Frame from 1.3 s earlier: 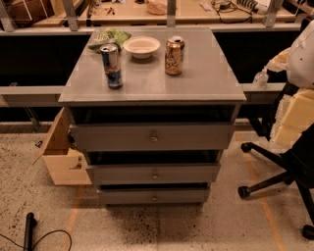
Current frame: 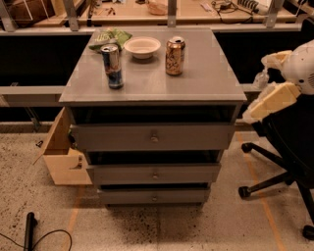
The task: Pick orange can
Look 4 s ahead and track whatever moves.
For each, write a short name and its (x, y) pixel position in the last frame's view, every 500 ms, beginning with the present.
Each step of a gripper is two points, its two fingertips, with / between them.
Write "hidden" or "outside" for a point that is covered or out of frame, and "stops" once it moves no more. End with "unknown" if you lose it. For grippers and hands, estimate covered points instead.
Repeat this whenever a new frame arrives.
orange can: (175, 56) (175, 56) (175, 56) (175, 56) (175, 56) (175, 56) (175, 56) (171, 55) (170, 39)
robot gripper: (246, 118)/(263, 61) (230, 95)/(255, 49) (217, 83)/(245, 44) (205, 78)/(235, 42) (192, 72)/(224, 40) (178, 69)/(209, 40) (166, 67)/(193, 43) (157, 58)/(172, 42) (156, 39)/(165, 28)

